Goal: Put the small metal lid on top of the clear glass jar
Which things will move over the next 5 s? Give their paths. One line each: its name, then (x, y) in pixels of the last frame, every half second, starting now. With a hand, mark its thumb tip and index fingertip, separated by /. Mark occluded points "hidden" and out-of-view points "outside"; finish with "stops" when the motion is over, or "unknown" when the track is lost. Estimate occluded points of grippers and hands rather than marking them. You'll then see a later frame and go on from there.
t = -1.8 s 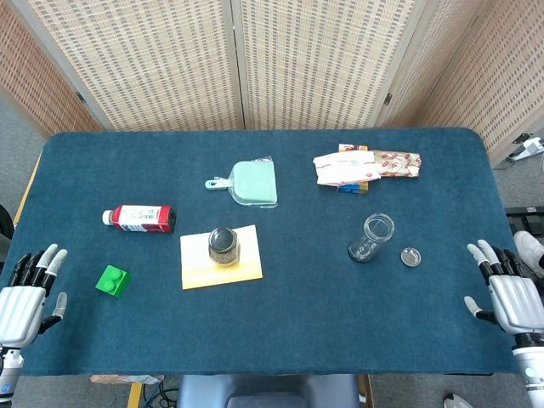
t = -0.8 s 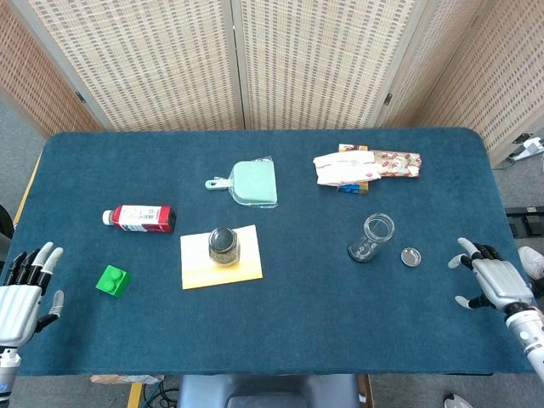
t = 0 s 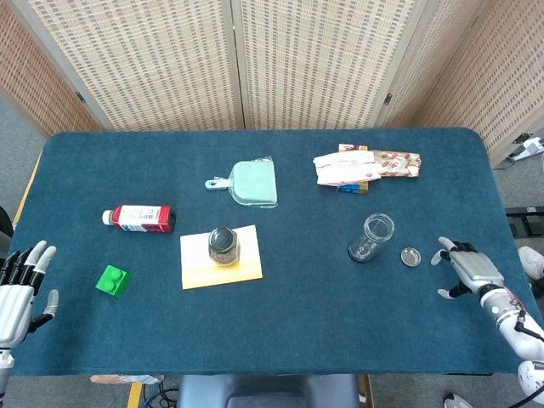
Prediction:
left robot hand: (54, 292)/(54, 248) (53, 292)/(52, 248) (51, 292)/(50, 248) (49, 292)/(48, 249) (46, 292)/(44, 248) (45, 292)/(42, 248) (43, 292)/(40, 248) (42, 292)/(38, 248) stops
right robot hand: (439, 292)/(433, 263) (433, 285)/(426, 262) (427, 283)/(420, 262) (426, 278)/(419, 259) (428, 266)/(421, 247) (425, 261)/(418, 245) (422, 256)/(416, 244) (420, 255)/(416, 247) (421, 254)/(418, 248) (416, 252)/(415, 247) (415, 253)/(413, 248)

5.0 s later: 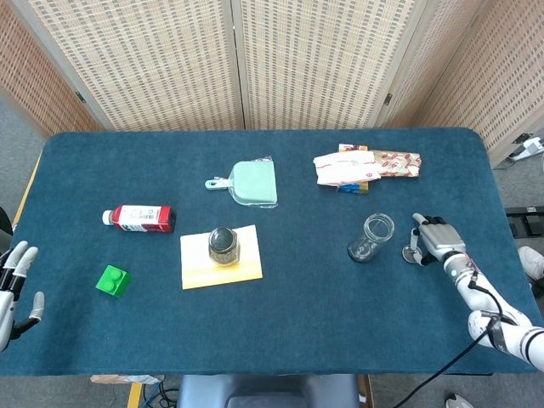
small metal lid: (412, 253) (412, 254) (412, 255) (417, 248) (419, 236) (404, 224) (388, 221) (382, 223) (380, 225) stops
left robot hand: (39, 293)/(35, 249) (38, 293)/(33, 249) (38, 293)/(33, 249) (39, 293)/(35, 249) (41, 293)/(37, 248) (40, 292)/(35, 248) (36, 293)/(30, 248) (34, 293)/(27, 249) (32, 294)/(25, 249) stops
right robot hand: (415, 253)/(413, 248) (413, 256)/(413, 251) (413, 255)/(413, 251) (418, 248)/(418, 243) (420, 236)/(420, 231) (405, 224)/(405, 219) (389, 221)/(389, 215) (382, 223)/(382, 218) (383, 226)/(383, 221) (385, 229)/(382, 219) (391, 226)/(383, 206)

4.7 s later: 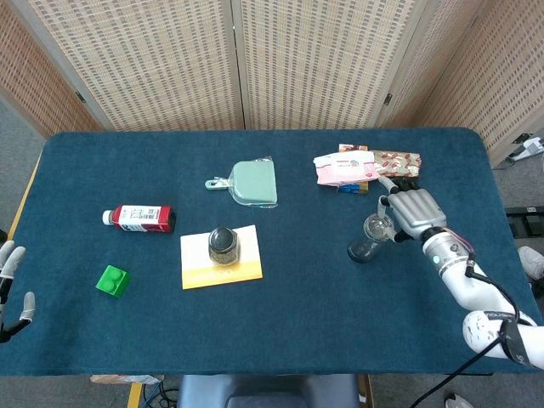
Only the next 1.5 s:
left robot hand: (30, 294)/(22, 249) (30, 293)/(23, 248) (38, 292)/(34, 248) (48, 291)/(46, 247)
right robot hand: (387, 229)/(382, 216) (394, 224)/(384, 200) (427, 260)/(418, 216) (452, 287)/(449, 237)

